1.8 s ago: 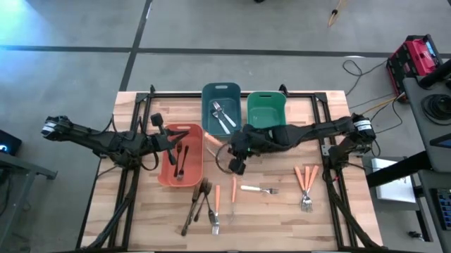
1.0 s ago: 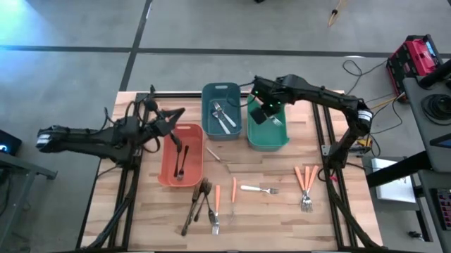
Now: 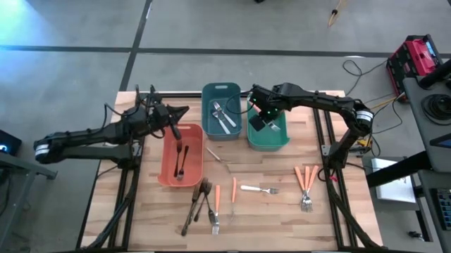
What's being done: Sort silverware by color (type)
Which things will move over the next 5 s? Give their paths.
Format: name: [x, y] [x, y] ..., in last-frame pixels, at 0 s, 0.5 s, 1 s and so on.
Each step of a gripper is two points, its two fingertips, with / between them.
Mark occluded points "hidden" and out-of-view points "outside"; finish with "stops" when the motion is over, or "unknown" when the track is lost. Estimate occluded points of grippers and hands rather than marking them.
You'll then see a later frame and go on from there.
orange-handled fork: [264, 115] [264, 115] [263, 114] [262, 114] [264, 118] [268, 124] [264, 126] stops
robot's left gripper: [189, 107]/[189, 107] [193, 109]/[193, 109] [195, 109]/[195, 109] [193, 105]/[193, 105] [191, 98]/[191, 98] [191, 97]/[191, 97] [190, 97]/[190, 97] [190, 97]/[190, 97] [191, 98]/[191, 98] [191, 99]/[191, 99] [200, 119]/[200, 119]
robot's right gripper: [265, 118]/[265, 118] [265, 118]/[265, 117] [263, 117]/[263, 116] [262, 117]/[263, 116] [271, 122]/[271, 122] [269, 127]/[270, 126] [267, 126]/[268, 126] [264, 126]/[267, 125] [262, 124]/[265, 123] [262, 120]/[264, 118] [249, 117]/[251, 115]

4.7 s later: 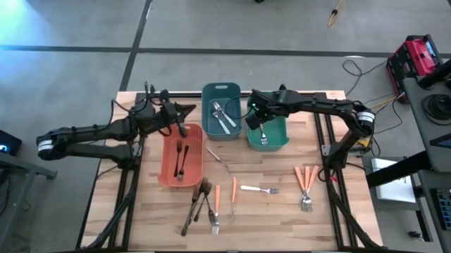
robot's left gripper: [196, 106]/[196, 106] [201, 128]/[201, 128] [204, 142]/[204, 142] [208, 153]/[208, 153] [206, 150]/[206, 150] stops
robot's right gripper: [260, 117]/[262, 115] [241, 124]/[243, 121] [229, 149]/[230, 146] [226, 156]/[228, 153] [225, 161]/[226, 158] [221, 168]/[222, 165] stops

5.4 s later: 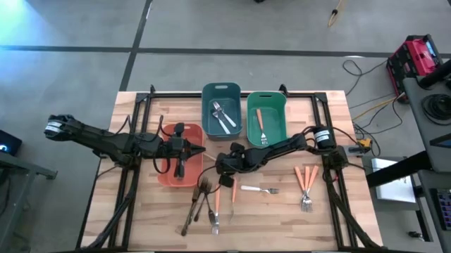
white-handled fork: [219, 162] [223, 160] [220, 136] [215, 105] [214, 94] [216, 98] [220, 108] [221, 115] stops
robot's left gripper: [205, 149]/[205, 149] [201, 144]/[201, 144] [194, 134]/[194, 134] [187, 123]/[187, 123] [184, 111]/[184, 111] stops
robot's right gripper: [224, 164]/[224, 164] [228, 165]/[228, 165] [224, 143]/[224, 143] [219, 108]/[219, 108] [217, 99]/[217, 99] [217, 101]/[217, 101] [226, 111]/[226, 111] [224, 112]/[224, 112] [223, 110]/[223, 110] [225, 113]/[225, 113] [222, 114]/[222, 114]

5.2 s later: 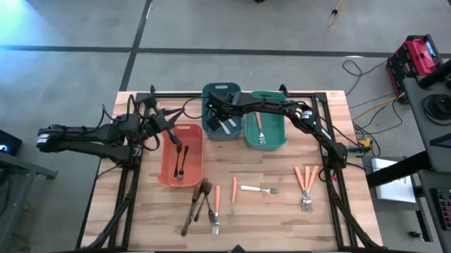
robot's left gripper: [185, 108]/[185, 108] [185, 108]/[185, 108] [185, 108]/[185, 108] [185, 108]/[185, 108] [185, 108]/[185, 108] [185, 112]/[185, 112] [187, 119]/[187, 119] [196, 143]/[196, 143] [207, 168]/[207, 168] [224, 198]/[224, 198] [230, 206]/[230, 206]
robot's right gripper: [221, 114]/[221, 114] [223, 117]/[223, 117] [223, 117]/[223, 117] [223, 117]/[223, 117] [221, 117]/[223, 116] [219, 113]/[220, 111] [219, 119]/[220, 117] [236, 129]/[237, 127] [251, 143]/[252, 141] [254, 159]/[255, 156] [264, 185]/[264, 182]

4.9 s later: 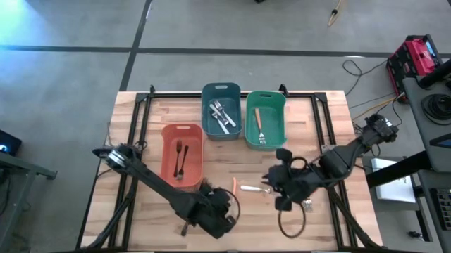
orange-handled fork: [233, 200] [233, 200] [233, 200] [233, 200] [233, 200] [233, 200] [233, 200] [231, 199] [227, 193] [219, 177] [208, 162]
robot's left gripper: [230, 205]/[230, 205] [233, 206]/[233, 206] [234, 198]/[235, 199] [234, 192]/[238, 196] [233, 192]/[237, 196] [230, 190]/[236, 196] [230, 192]/[235, 196] [233, 195]/[233, 196] [232, 190]/[233, 190] [228, 177]/[228, 178] [208, 159]/[208, 160]
robot's right gripper: [263, 181]/[263, 178] [269, 193]/[269, 190] [271, 195]/[270, 192] [270, 194]/[270, 191] [270, 194]/[270, 191] [271, 194]/[270, 191] [271, 194]/[270, 191] [271, 194]/[270, 191] [271, 193]/[271, 190] [268, 188]/[268, 185] [256, 189]/[256, 186]

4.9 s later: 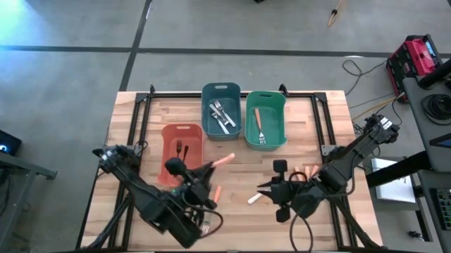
orange-handled fork: [213, 165] [189, 149] [176, 127] [186, 141] [193, 154] [189, 153] [199, 147] [209, 142] [221, 135] [238, 115] [255, 96]
robot's left gripper: [213, 163]/[214, 164] [190, 146]/[191, 147] [170, 112]/[171, 113] [199, 144]/[199, 145] [200, 154]/[200, 156] [204, 153]/[204, 154] [219, 151]/[219, 152] [221, 149]/[221, 152] [211, 132]/[217, 142] [192, 117]/[200, 126] [182, 110]/[190, 119]
robot's right gripper: [258, 191]/[258, 188] [246, 174]/[246, 171] [235, 137]/[235, 134] [229, 142]/[229, 139] [220, 149]/[219, 146] [215, 153]/[214, 143] [213, 155]/[211, 142] [212, 149]/[212, 147] [212, 135]/[212, 134] [227, 95]/[228, 94] [251, 95]/[251, 95]

